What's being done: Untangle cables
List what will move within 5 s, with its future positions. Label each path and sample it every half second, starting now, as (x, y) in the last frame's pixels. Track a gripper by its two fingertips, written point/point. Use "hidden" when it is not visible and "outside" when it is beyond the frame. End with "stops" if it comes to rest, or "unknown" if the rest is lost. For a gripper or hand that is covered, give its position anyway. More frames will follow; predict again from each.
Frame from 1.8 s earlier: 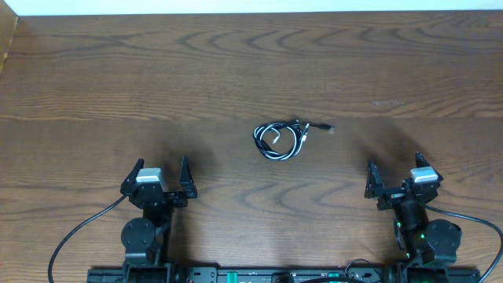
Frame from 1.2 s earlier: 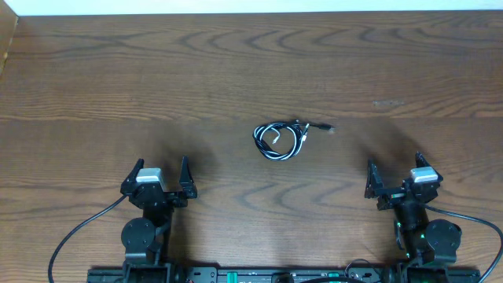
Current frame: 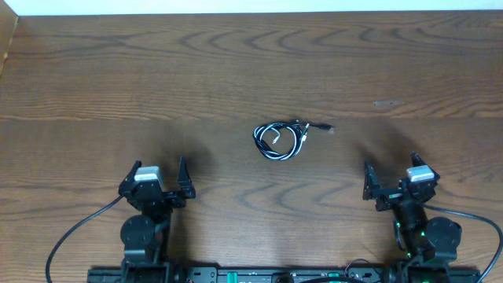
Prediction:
black cable: (286, 138) (286, 138) (286, 138) (286, 138) (286, 138) (286, 138) (286, 138) (285, 138) (285, 137) (295, 129) (286, 103)
white cable: (281, 140) (281, 140) (281, 140) (281, 140) (281, 140) (281, 140) (281, 140) (281, 141) (281, 140) (291, 134) (284, 107)
robot's left gripper: (141, 161)/(183, 159) (147, 133)/(190, 134) (199, 99)/(238, 108) (249, 116)/(279, 121) (244, 129)/(259, 124) (249, 138)/(262, 132) (253, 139)/(261, 135) (250, 137)/(257, 134) (256, 141)/(258, 140) (268, 125)/(269, 125) (281, 89)/(283, 89)
robot's right gripper: (366, 162)/(408, 154) (367, 135)/(410, 126) (359, 111)/(397, 105) (344, 113)/(373, 107) (347, 108)/(371, 112) (356, 105)/(382, 111) (354, 108)/(380, 115) (350, 109)/(376, 115) (349, 108)/(376, 115) (346, 106)/(373, 112) (333, 91)/(355, 96)

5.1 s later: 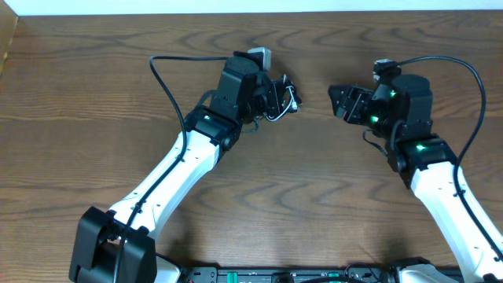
black cable: (282, 97) (296, 95) (292, 90) (295, 86) (300, 89) (296, 105) (286, 126) (289, 127) (291, 127) (295, 129) (306, 128)
white cable: (281, 101) (296, 99) (291, 94) (293, 92) (298, 96) (297, 111) (290, 129) (290, 130) (290, 130) (294, 132) (305, 131)
robot's left gripper: (285, 87)/(286, 87) (301, 84)/(302, 84) (303, 79)/(304, 79) (303, 62)/(304, 62) (307, 57)/(308, 57) (276, 26)/(277, 26) (267, 70)/(268, 70) (281, 105)/(283, 105) (271, 111)/(281, 111) (272, 119)/(282, 120) (289, 125)/(290, 125)
robot's right gripper: (329, 88)/(350, 93) (311, 81)/(328, 87) (301, 86)/(316, 91) (290, 95)/(306, 101) (294, 103)/(311, 112) (304, 122)/(322, 133) (304, 123)/(323, 131) (344, 94)/(364, 104) (343, 100)/(364, 109) stops

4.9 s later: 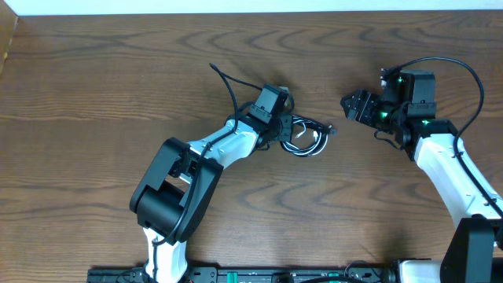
black cable: (304, 133) (313, 108) (312, 97) (309, 89) (316, 87) (303, 107) (292, 121) (292, 121) (295, 123) (300, 126) (316, 132)
white cable: (303, 136) (312, 110) (313, 100) (310, 94) (317, 87) (303, 107) (292, 121) (292, 121) (295, 122) (300, 125) (315, 134)
robot's left gripper: (285, 126)/(287, 126) (306, 107)/(307, 108) (309, 91)/(311, 91) (304, 80)/(305, 80) (315, 76)/(316, 76) (307, 72)/(308, 73) (277, 82)/(282, 82) (264, 93)/(273, 93) (265, 109)/(280, 109) (267, 114)/(279, 114) (282, 125)/(295, 126)
robot's right gripper: (342, 100)/(364, 109) (341, 100)/(364, 109) (329, 99)/(350, 101) (317, 100)/(338, 98) (320, 96)/(336, 102) (325, 117)/(341, 125) (325, 120)/(343, 127) stops

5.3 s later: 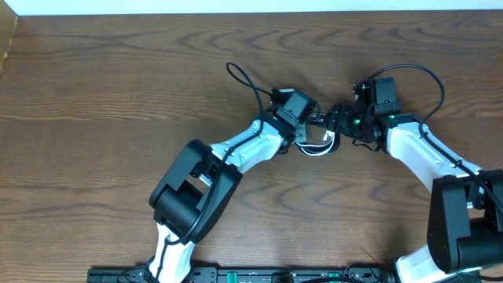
black cable: (317, 133) (315, 131) (301, 109) (281, 95) (280, 97) (279, 99) (283, 91) (287, 83) (287, 82) (278, 84) (275, 85)
white cable: (315, 136) (313, 135) (300, 113) (280, 100) (279, 104) (278, 104) (281, 101) (284, 99) (285, 99) (281, 97) (276, 96)
robot's left gripper: (289, 129)/(291, 129) (291, 117)/(292, 118) (301, 82)/(302, 82) (288, 75)/(289, 75) (288, 75)/(289, 75) (296, 79)/(298, 79) (312, 70)/(313, 70) (314, 42)/(315, 42) (302, 48)/(303, 48) (283, 48)/(284, 48) (281, 47)/(282, 46)
robot's right gripper: (326, 118)/(347, 126) (320, 107)/(339, 115) (314, 87)/(328, 93) (312, 84)/(321, 92) (291, 90)/(300, 98) (282, 86)/(291, 93) (289, 83)/(294, 87) (293, 101)/(296, 102) (287, 104)/(299, 105) (295, 103)/(308, 92) (277, 113)/(292, 97)

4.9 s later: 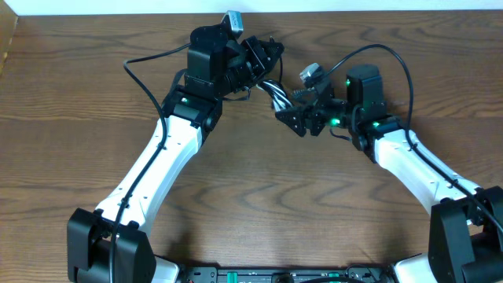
black cable: (274, 85) (277, 86) (269, 105) (270, 107) (277, 104) (283, 103) (287, 104) (292, 106) (292, 111) (288, 111) (284, 106)
white cable: (276, 96) (277, 95) (270, 112) (270, 114) (278, 110) (284, 108) (288, 108) (291, 111) (290, 114) (291, 114) (298, 112)
robot's left gripper: (281, 47)/(282, 46) (280, 47)/(281, 46) (254, 56)/(256, 54) (259, 81)/(284, 75) (231, 80)/(255, 77) (259, 81)/(280, 83) (272, 85)/(289, 87) (283, 85)/(298, 84) (288, 90)/(300, 88) (256, 91)/(262, 90) (248, 72)/(250, 72)
robot's right gripper: (276, 114)/(291, 98) (286, 100)/(290, 96) (280, 118)/(280, 118) (279, 119)/(279, 119) (289, 114)/(289, 114) (289, 115)/(289, 115) (290, 116)/(290, 116) (290, 116)/(290, 116) (292, 118)/(292, 118) (294, 118)/(294, 118) (317, 118)/(317, 118)

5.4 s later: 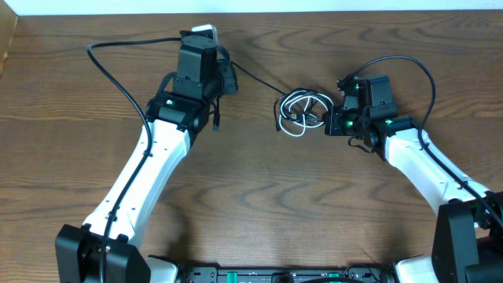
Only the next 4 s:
black cable: (281, 102) (287, 105) (287, 108) (294, 106) (293, 103) (289, 99) (281, 92) (279, 86) (282, 91)
white cable: (304, 111) (300, 112) (295, 116) (301, 112) (299, 109) (295, 106) (286, 99) (282, 94) (285, 98)
robot's left gripper: (222, 65)/(223, 65) (226, 82)/(256, 80) (258, 98)/(284, 98) (271, 107)/(289, 107) (291, 112)/(306, 113) (285, 110)/(286, 110) (265, 97)/(266, 97) (267, 91)/(268, 91) (271, 99)/(272, 98)
robot's right gripper: (325, 117)/(325, 117) (309, 115)/(309, 115) (299, 118)/(299, 118) (310, 111)/(310, 111) (310, 112)/(310, 112) (323, 112)/(323, 112) (367, 97)/(367, 97) (318, 96)/(330, 91) (302, 100)/(316, 95)

